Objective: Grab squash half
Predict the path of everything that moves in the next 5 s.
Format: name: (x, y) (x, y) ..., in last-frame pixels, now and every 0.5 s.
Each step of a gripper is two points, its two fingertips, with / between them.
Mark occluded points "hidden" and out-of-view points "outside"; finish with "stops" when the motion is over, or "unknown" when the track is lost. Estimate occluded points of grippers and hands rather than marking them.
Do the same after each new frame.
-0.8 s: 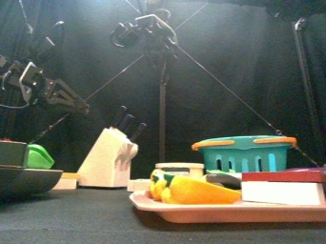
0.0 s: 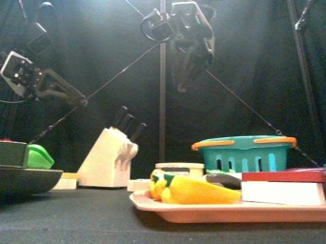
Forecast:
yellow bell pepper half: (166, 185) (166, 185) (166, 185) (166, 185) (166, 185) (167, 184) (167, 181) (164, 178) (162, 177) (160, 176) (162, 181)
yellow bell pepper half: (178, 189) (178, 189) (178, 189) (178, 189) (178, 189) (178, 189) (182, 190) (187, 191) stops
yellow squash half: (202, 192) (202, 192) (202, 192) (202, 192) (202, 192) (202, 192) (206, 192) (214, 193) (217, 194) stops
pink tray: (237, 206) (237, 206) (237, 206) (237, 206) (237, 206) (237, 206) (240, 207) (244, 209) stops
wooden box with red lid: (284, 188) (284, 188) (284, 188) (284, 188) (284, 188) (284, 188) (286, 188) (290, 189) stops
left gripper: (84, 105)/(87, 102) (82, 104)/(84, 102) (79, 103)/(82, 101) (79, 103)/(82, 101) (79, 104)/(81, 102) (78, 105)/(80, 102) stops
right gripper: (180, 91)/(184, 91) (179, 108)/(184, 108) (176, 122)/(181, 124) (177, 147)/(176, 145) (178, 176)/(174, 169) (183, 187)/(177, 178) (186, 190)/(180, 182) (185, 183)/(180, 179) (182, 177)/(179, 174) (180, 174)/(177, 172) (177, 174)/(173, 167)

